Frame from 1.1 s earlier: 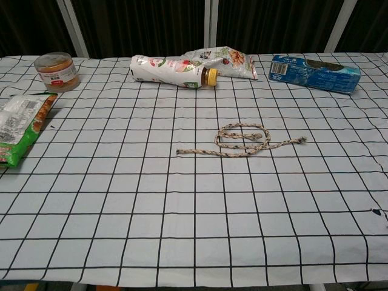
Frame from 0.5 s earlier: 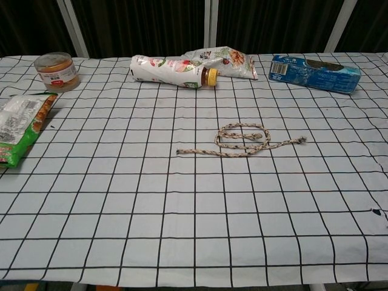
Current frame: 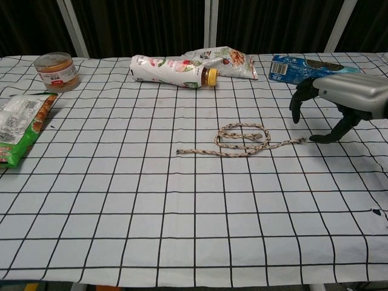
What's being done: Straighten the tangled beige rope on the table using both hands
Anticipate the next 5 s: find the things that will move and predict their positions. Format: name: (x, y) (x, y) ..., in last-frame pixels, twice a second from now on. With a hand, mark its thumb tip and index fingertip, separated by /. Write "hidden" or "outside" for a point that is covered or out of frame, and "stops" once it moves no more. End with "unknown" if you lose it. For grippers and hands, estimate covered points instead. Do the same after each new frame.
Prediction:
beige braided rope: (241, 141) (241, 141) (241, 141) (241, 141) (238, 139) (235, 136) stops
left robot hand: outside outside outside outside outside (65, 105)/(86, 82) (153, 132)/(164, 116) (181, 144)/(189, 131) (186, 155)/(192, 143) (189, 153)/(190, 147) (183, 147)/(184, 143)
right robot hand: (310, 138)/(296, 122) (294, 144)/(286, 135) (288, 142)/(284, 139) (288, 144)/(286, 141) (284, 133)/(283, 130) (275, 119)/(274, 116) (272, 118)/(269, 115) (272, 118)/(270, 115) (273, 117)/(271, 114) (274, 118)/(272, 115) (276, 118)/(275, 115)

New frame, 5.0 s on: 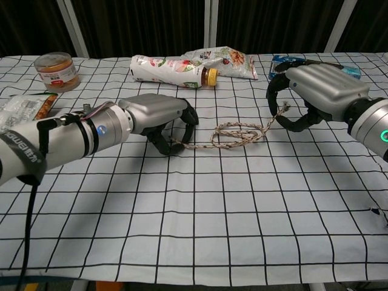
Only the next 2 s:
beige braided rope: (235, 133) (223, 124) (216, 126) (222, 129) (221, 135)
left robot hand: (183, 147)/(184, 143) (121, 116)/(124, 112) (46, 117)/(48, 113) (47, 119)/(49, 115) (47, 126)/(50, 122)
right robot hand: (276, 118)/(275, 115) (326, 99)/(324, 96) (387, 102)/(385, 98) (387, 121)/(387, 116) (387, 133)/(387, 127)

